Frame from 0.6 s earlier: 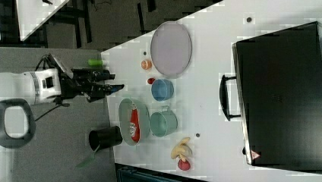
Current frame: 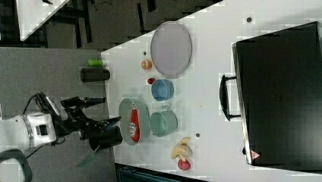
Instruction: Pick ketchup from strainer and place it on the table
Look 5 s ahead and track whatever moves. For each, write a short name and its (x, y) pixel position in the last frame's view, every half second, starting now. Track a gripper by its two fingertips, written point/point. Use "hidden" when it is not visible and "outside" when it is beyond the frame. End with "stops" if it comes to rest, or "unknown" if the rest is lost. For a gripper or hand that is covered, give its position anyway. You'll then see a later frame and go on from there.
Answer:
red ketchup bottle: (134, 124) (134, 124) (134, 124) (134, 124) (134, 124) (134, 124) (130, 124) (119, 123) (95, 109) (105, 90) (133, 73)
black robot gripper: (106, 100)/(121, 118) (101, 112)/(112, 122) (97, 124)/(104, 126) (108, 128)/(113, 126) (121, 128)/(127, 126) (129, 129)/(135, 128) (130, 130)/(135, 130) (118, 131)/(124, 131) (94, 119)/(101, 120) (105, 100)/(112, 102) (132, 84)/(139, 88)

